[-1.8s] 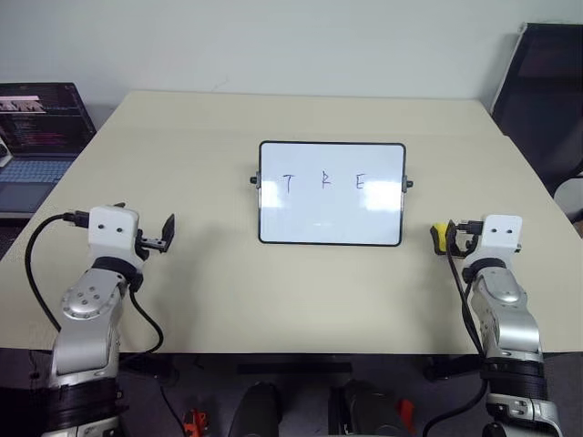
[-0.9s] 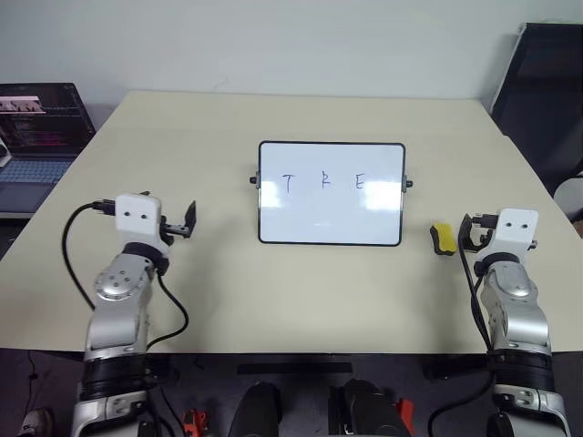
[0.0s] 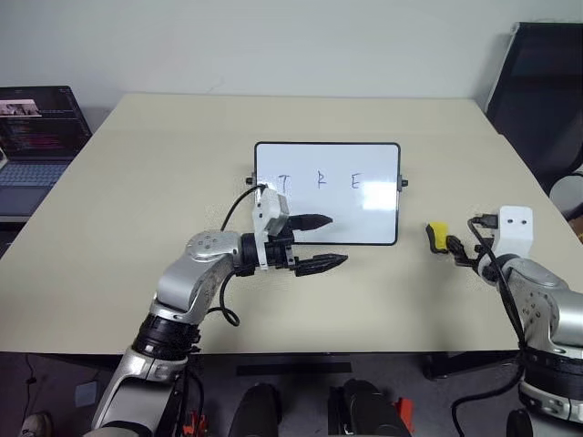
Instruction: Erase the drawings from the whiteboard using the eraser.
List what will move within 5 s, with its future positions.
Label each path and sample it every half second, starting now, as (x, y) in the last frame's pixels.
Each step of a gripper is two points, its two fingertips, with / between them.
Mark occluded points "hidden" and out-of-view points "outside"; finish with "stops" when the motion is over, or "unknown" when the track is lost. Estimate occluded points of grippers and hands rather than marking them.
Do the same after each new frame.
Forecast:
yellow and black eraser: (442, 239) (442, 239) (442, 239) (449, 220) (457, 201) (435, 181) (394, 172) (372, 170) (365, 185) (365, 190) (365, 176)
left gripper: (332, 220)/(348, 257) (333, 221)/(346, 259) (325, 214)/(341, 250) (316, 206)/(335, 240) (308, 197)/(329, 229) (299, 188)/(324, 217) (298, 188)/(324, 215) (297, 186)/(323, 214) stops
right gripper: (448, 237)/(493, 233) (429, 226)/(471, 226) (425, 226)/(465, 227) (435, 209)/(468, 211) (444, 193)/(470, 195) (422, 176)/(446, 174) (381, 169)/(403, 164) (359, 168)/(380, 161) (353, 185)/(373, 177) (353, 190)/(373, 182) (352, 176)/(373, 168)

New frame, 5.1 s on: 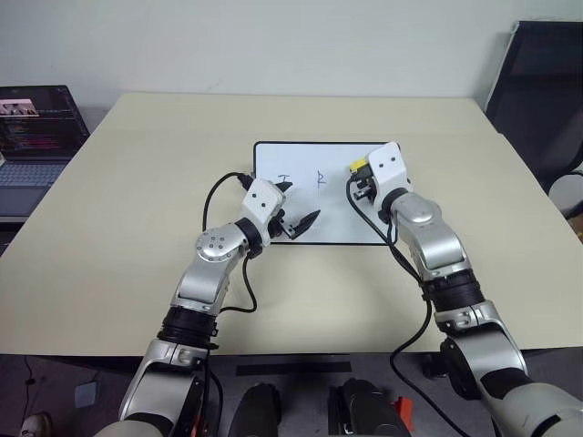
yellow and black eraser: (364, 173) (365, 170) (366, 168) (344, 158) (334, 160) (336, 190) (339, 182) (329, 181) (339, 197) (360, 209) (363, 205)
left gripper: (293, 183)/(321, 210) (286, 188)/(315, 213) (280, 193)/(310, 216) (271, 196)/(304, 216) (271, 194)/(304, 214) (269, 196)/(302, 215) (265, 194)/(299, 213) (262, 193)/(297, 212) (260, 195)/(295, 214) stops
right gripper: (352, 173)/(373, 165) (353, 170)/(373, 163) (353, 167)/(374, 160) (331, 159)/(351, 150) (322, 162)/(341, 152) (324, 193)/(343, 181) (328, 184)/(346, 172) (318, 185)/(336, 172) (328, 200)/(346, 188) (348, 211)/(365, 199) (350, 206)/(367, 195)

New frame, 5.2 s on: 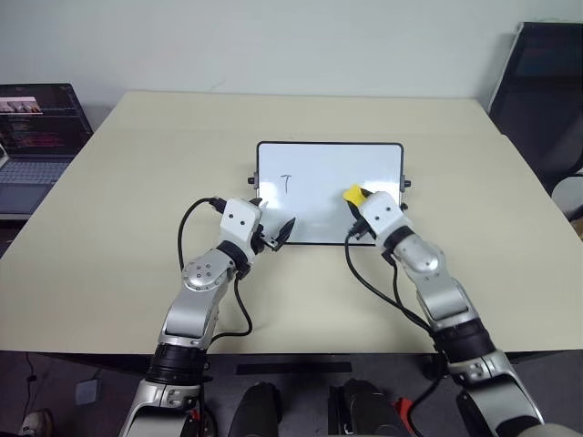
yellow and black eraser: (360, 199) (298, 164) (276, 156) hidden hidden hidden hidden hidden hidden hidden (325, 180)
left gripper: (262, 198)/(295, 218) (250, 193)/(284, 211) (244, 198)/(279, 217) (244, 198)/(279, 216) (245, 198)/(279, 217) (247, 197)/(281, 215) (246, 199)/(279, 218) (246, 196)/(281, 213) stops
right gripper: (347, 200)/(363, 189) (286, 168)/(302, 153) (266, 161)/(283, 147) (281, 172)/(298, 157) (287, 202)/(303, 188) (293, 166)/(310, 152) (279, 204)/(295, 188) (299, 168)/(316, 155) (300, 178)/(318, 164) (305, 187)/(322, 174) (314, 184)/(332, 171)

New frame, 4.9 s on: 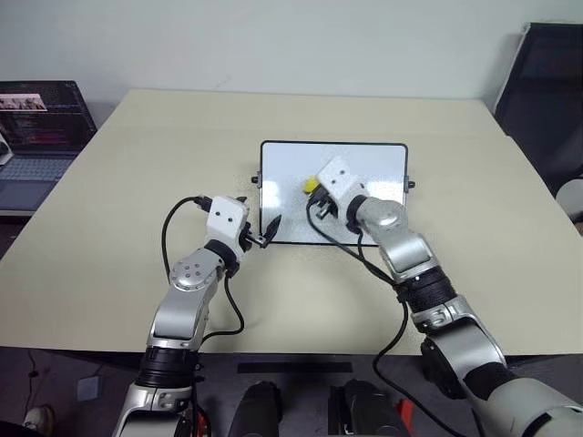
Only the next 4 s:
yellow and black eraser: (318, 190) (383, 184) (456, 188) (469, 221) (459, 242) stops
left gripper: (247, 197)/(281, 215) (289, 206)/(316, 233) (341, 219)/(359, 257) (351, 225)/(363, 265) (348, 224)/(361, 264) (348, 226)/(361, 266) (349, 233)/(362, 271) (347, 234)/(359, 272) (342, 236)/(353, 274)
right gripper: (308, 195)/(325, 181) (372, 184)/(392, 176) (444, 184)/(467, 182) (455, 213)/(479, 213) (445, 233)/(469, 233) (438, 236)/(462, 235) (442, 235)/(465, 234) (437, 235)/(469, 233) (432, 233)/(473, 231)

